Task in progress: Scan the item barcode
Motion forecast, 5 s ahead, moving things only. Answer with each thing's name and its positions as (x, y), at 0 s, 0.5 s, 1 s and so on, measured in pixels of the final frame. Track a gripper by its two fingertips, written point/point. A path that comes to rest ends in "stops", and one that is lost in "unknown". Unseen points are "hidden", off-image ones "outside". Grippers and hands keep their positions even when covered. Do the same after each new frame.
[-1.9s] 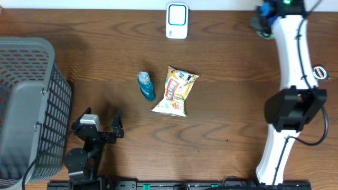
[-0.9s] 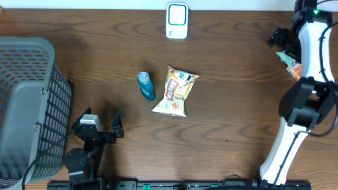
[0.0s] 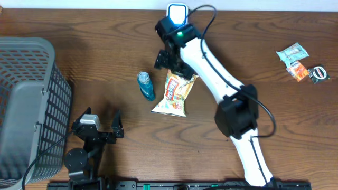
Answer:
yellow snack bag: (176, 92) (176, 94) (198, 87) (198, 87) (199, 87) (200, 85) (189, 81) (190, 79) (191, 77) (195, 71) (213, 46)
robot's right gripper: (162, 68)/(183, 77) (174, 87)/(174, 87) (189, 79)/(196, 75) (180, 71)/(196, 62) (189, 85)/(201, 79) (196, 85)/(197, 85) (184, 84)/(185, 84) (181, 74)/(181, 75) (186, 69)/(186, 69) (194, 77)/(194, 77) (210, 43)/(210, 43)

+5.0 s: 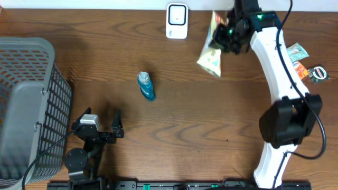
yellow snack bag: (213, 46) (187, 23) (197, 23) (217, 28) (252, 40) (290, 54) stops
light teal packet: (293, 54) (293, 54) (293, 54) (293, 54) (300, 56) (309, 59) stops
small orange packet: (297, 71) (297, 71) (297, 71) (297, 71) hidden hidden hidden (306, 81) stops
robot's right gripper: (210, 43)/(210, 43) (184, 8)/(184, 8) outside (211, 25)/(212, 25) (262, 36)/(263, 36) (287, 53)/(300, 57) (247, 11)/(274, 14) (155, 51)/(177, 42) (131, 82)/(152, 69) (136, 85)/(151, 75) (144, 81)/(150, 77)

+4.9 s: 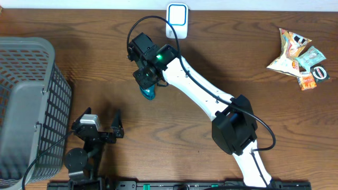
blue mouthwash bottle: (146, 85) (162, 81) (178, 77) (184, 75) (184, 75) (184, 75) (184, 75) (184, 75) (183, 75) stops
robot's right gripper: (142, 82)/(149, 78) (160, 75)/(167, 73) (180, 69)/(187, 73) (182, 66)/(189, 74) (170, 53)/(194, 69) (191, 69)/(209, 45) (205, 70)/(206, 43) (193, 75)/(188, 50) (186, 79)/(180, 56) (183, 77)/(179, 61) (177, 76)/(178, 57)

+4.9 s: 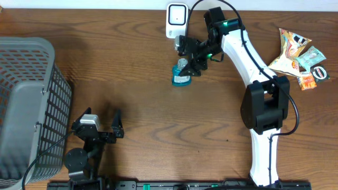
blue mouthwash bottle: (182, 73) (181, 73) (180, 73) (175, 72) (172, 71) stops
robot's right gripper: (179, 75)/(180, 57) (171, 79)/(173, 59) (175, 71)/(179, 48) (175, 78)/(180, 57) (173, 77)/(175, 64) (180, 79)/(186, 60) (189, 76)/(188, 55) (160, 74)/(163, 51) (159, 72)/(162, 57) (163, 76)/(168, 56) (166, 77)/(171, 57)

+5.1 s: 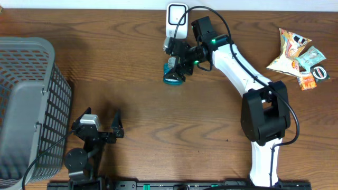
blue mouthwash bottle: (172, 72) (167, 68) (166, 68) (166, 68) (168, 70) (173, 77) (179, 66) (183, 60) hidden (187, 9) (199, 17)
robot's right gripper: (164, 76)/(169, 56) (162, 73)/(164, 63) (159, 75)/(162, 59) (158, 66)/(159, 62) (161, 65)/(162, 61) (169, 73)/(170, 73) (172, 69)/(176, 66) (177, 36)/(183, 32) (182, 13)/(188, 9) (178, 1)/outside (185, 15)/(190, 11)

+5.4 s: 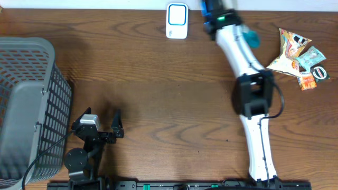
yellow snack bag: (289, 53) (296, 58) stops
blue mouthwash bottle: (245, 33) hidden (269, 55) stops
light teal packet: (310, 58) (317, 62) (318, 63) (318, 63) hidden (318, 63) hidden (318, 63) stops
small orange packet: (306, 81) (315, 85) (316, 86) hidden hidden (316, 86) stops
dark packet with white ring: (320, 73) (326, 76) (327, 76) (327, 76) hidden (327, 76) hidden (327, 76) stops
robot's right gripper: (243, 25)/(248, 21) (269, 43)/(279, 39) (248, 43)/(274, 38) (230, 30)/(258, 32) (240, 44)/(270, 44) (258, 34)/(295, 26) (270, 48)/(311, 40) (267, 79)/(306, 75) (259, 95)/(294, 95) (251, 105)/(281, 106) (250, 107)/(280, 108)

